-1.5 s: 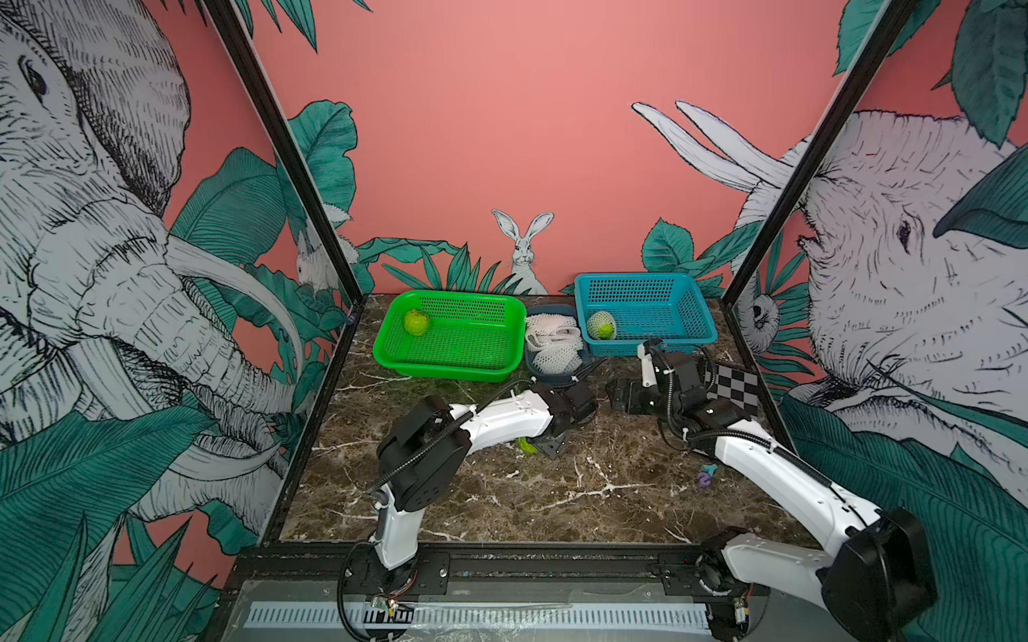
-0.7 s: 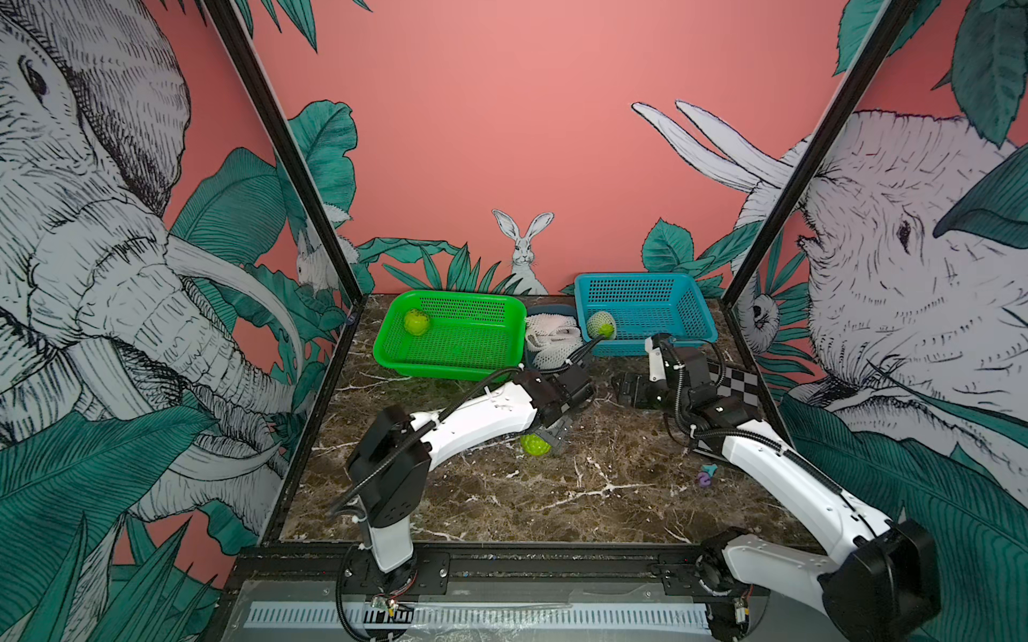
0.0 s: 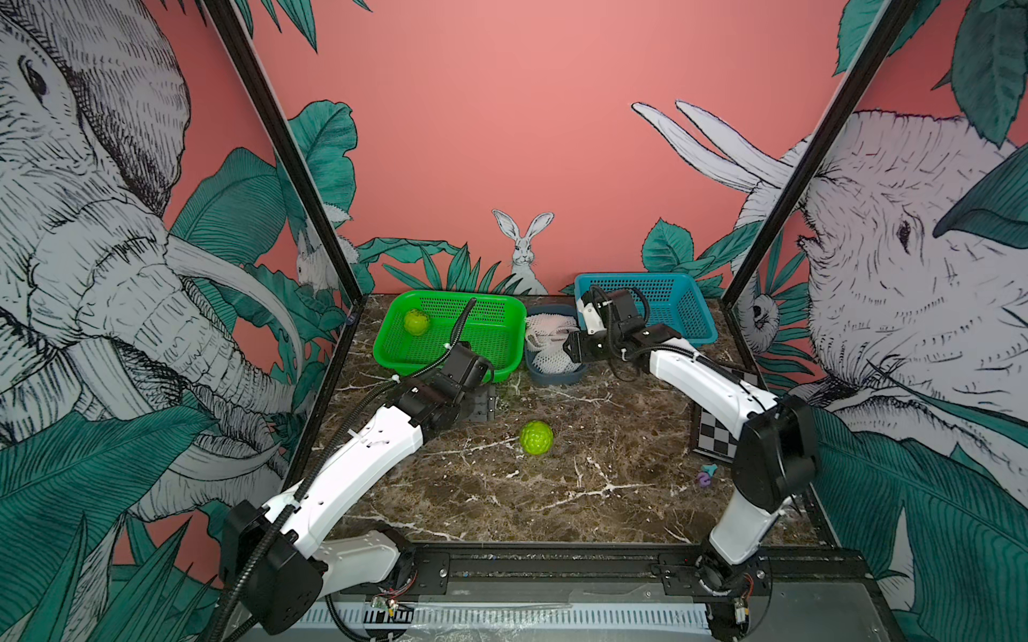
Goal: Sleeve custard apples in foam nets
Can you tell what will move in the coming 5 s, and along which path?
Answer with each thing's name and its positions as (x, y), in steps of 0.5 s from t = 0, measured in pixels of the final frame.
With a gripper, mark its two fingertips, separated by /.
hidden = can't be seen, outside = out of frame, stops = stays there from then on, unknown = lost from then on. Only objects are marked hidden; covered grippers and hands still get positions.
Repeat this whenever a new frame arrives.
left gripper: (495, 421)/(495, 395) (497, 422)/(496, 397) (499, 424)/(498, 399) (501, 425)/(500, 401) (502, 425)/(500, 401) (503, 424)/(501, 400) (506, 419)/(503, 396) (509, 411)/(508, 388) (516, 390)/(527, 363) (524, 369)/(546, 337) (521, 371)/(544, 339)
right gripper: (564, 340)/(569, 360) (558, 339)/(564, 358) (553, 338)/(559, 357) (548, 337)/(554, 356) (555, 337)/(559, 352) (556, 335)/(559, 348) (561, 329)/(564, 340) (581, 329)/(583, 339) (577, 335)/(578, 343) (572, 340)/(573, 347) (570, 329)/(572, 335)

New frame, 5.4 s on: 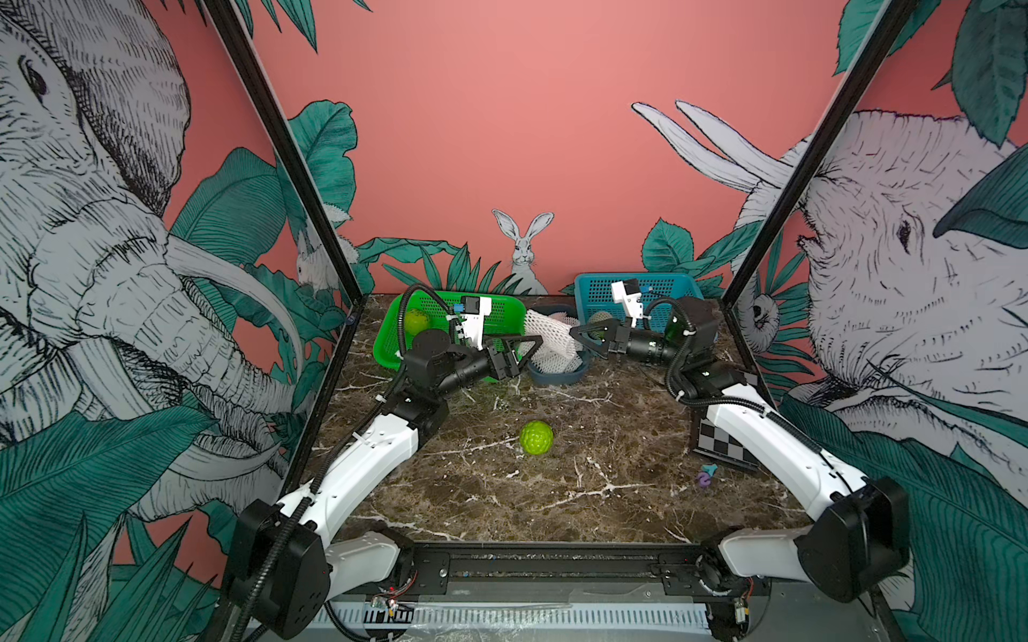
white foam net: (551, 334) (549, 335) (552, 333) (555, 331) (551, 325) (550, 315) (552, 301) (562, 299) (556, 302) (551, 308) (551, 321)
left gripper: (519, 371)/(543, 339) (524, 360)/(546, 335) (532, 348)/(544, 333) (540, 336)/(542, 330) (543, 321)/(541, 317) (535, 316)/(533, 311) (536, 303)/(533, 298) (545, 305)/(542, 300) (546, 319)/(543, 315) (543, 326)/(540, 319) (541, 327)/(539, 321)
right gripper: (569, 331)/(570, 335) (567, 331)/(569, 335) (580, 328)/(585, 338) (593, 325)/(602, 340) (580, 323)/(584, 348) (595, 317)/(607, 344) (574, 329)/(585, 352) (572, 316)/(568, 333) (561, 307)/(564, 326) (556, 311)/(561, 324) (558, 316)/(561, 324)

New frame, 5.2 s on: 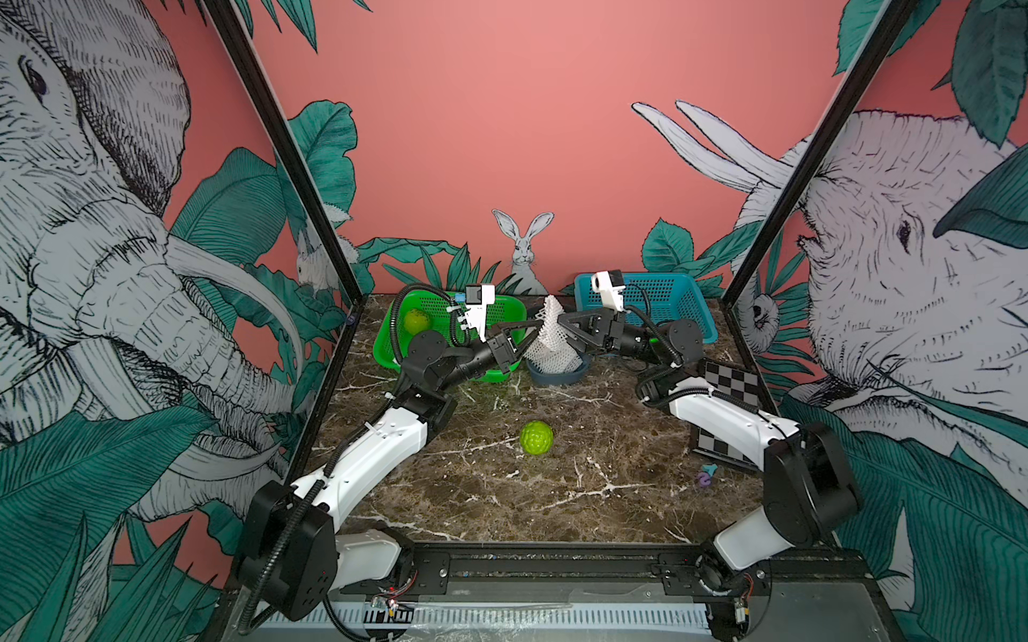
white foam net: (551, 326) (551, 327) (551, 334) (544, 351) (540, 371) (539, 389) (535, 406) (538, 419) (537, 426) (538, 431) (539, 434)
left gripper: (540, 327)/(538, 321) (543, 329)/(540, 323) (535, 342)/(533, 337) (528, 359)/(525, 355) (524, 382)/(520, 377) (520, 400)/(517, 395) (519, 416)/(517, 411) (524, 429)/(520, 424) (521, 434)/(519, 429) (521, 439)/(519, 434) (522, 442)/(520, 438)
right gripper: (559, 318)/(561, 324) (557, 323)/(559, 329) (561, 323)/(562, 327) (557, 341)/(559, 346) (556, 360)/(557, 364) (553, 379)/(555, 384) (548, 398)/(549, 403) (551, 411)/(553, 416) (550, 417)/(552, 422) (552, 423)/(554, 428) (557, 431)/(558, 436)

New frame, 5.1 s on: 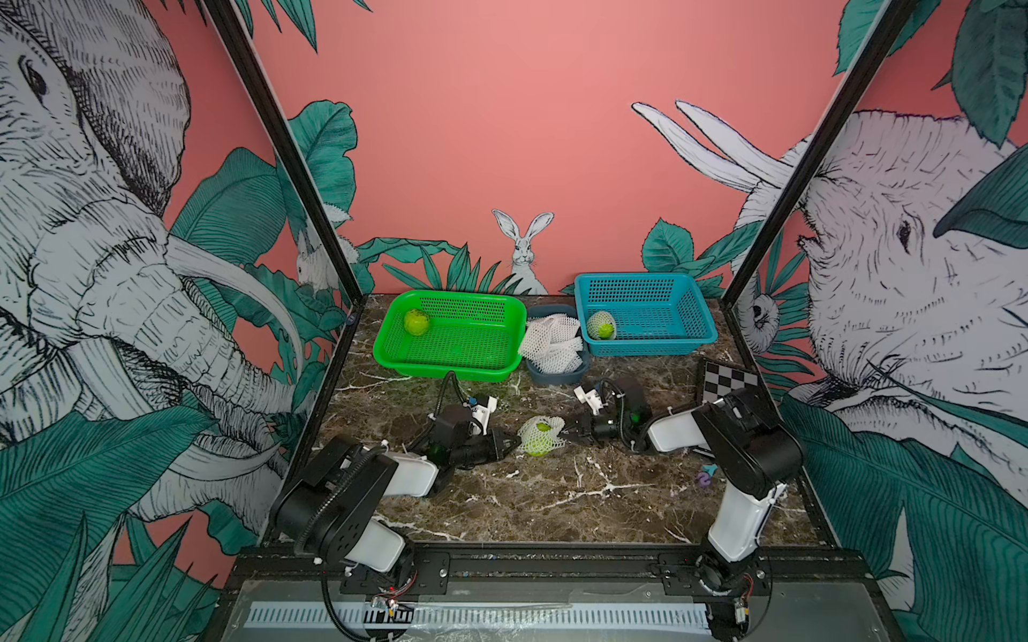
right gripper: (557, 432)/(559, 437) (558, 431)/(560, 436) (555, 429)/(557, 434) (552, 429)/(554, 435) (551, 429)/(553, 434) (551, 425)/(553, 430) (553, 419)/(556, 427) (559, 412)/(566, 428) stops

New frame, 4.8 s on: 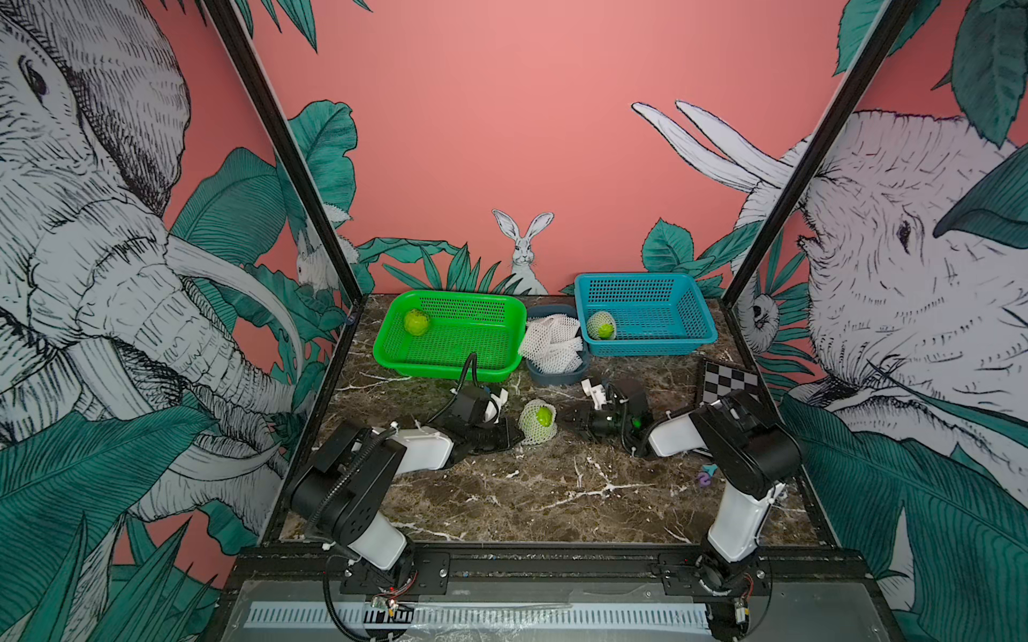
right gripper: (565, 412)/(572, 429) (564, 410)/(572, 427) (565, 402)/(572, 421) (549, 403)/(557, 424) (535, 407)/(543, 429) (527, 405)/(536, 422) (523, 400)/(533, 415) (526, 388)/(537, 403) (530, 376)/(541, 392) (527, 380)/(537, 396) (522, 385)/(533, 398)

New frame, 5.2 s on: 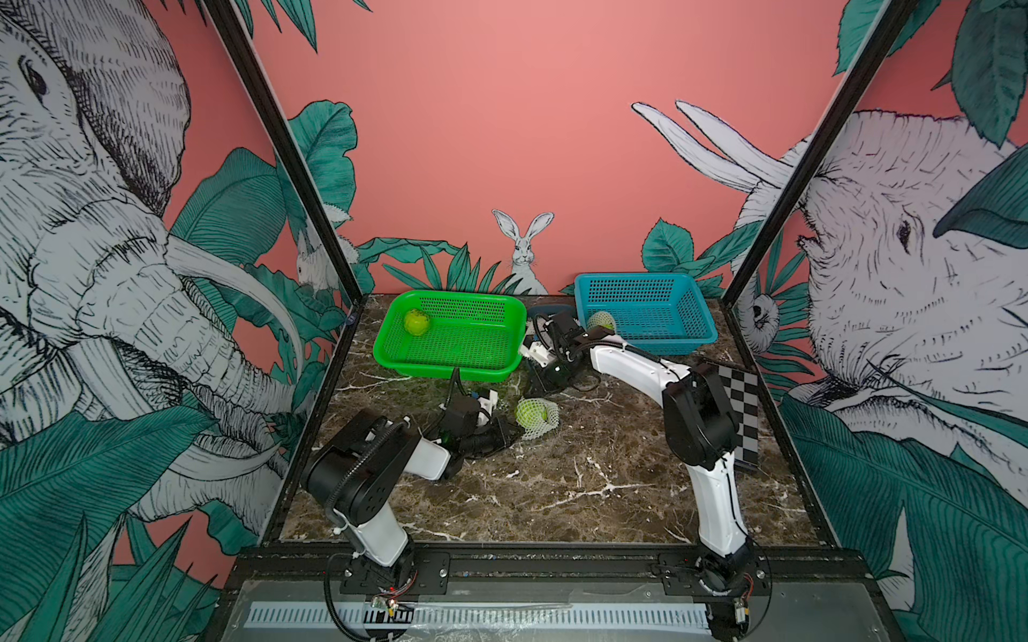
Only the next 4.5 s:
green custard apple: (532, 414) (533, 417) (538, 428) stops
right gripper: (520, 387)/(532, 398) (522, 393)/(531, 398) (531, 400)/(536, 405) (533, 402)/(540, 407) (536, 390)/(546, 403) (556, 403)/(565, 421) (556, 421)/(563, 436) (550, 430)/(558, 442) (552, 429)/(561, 444) (553, 424)/(565, 445)

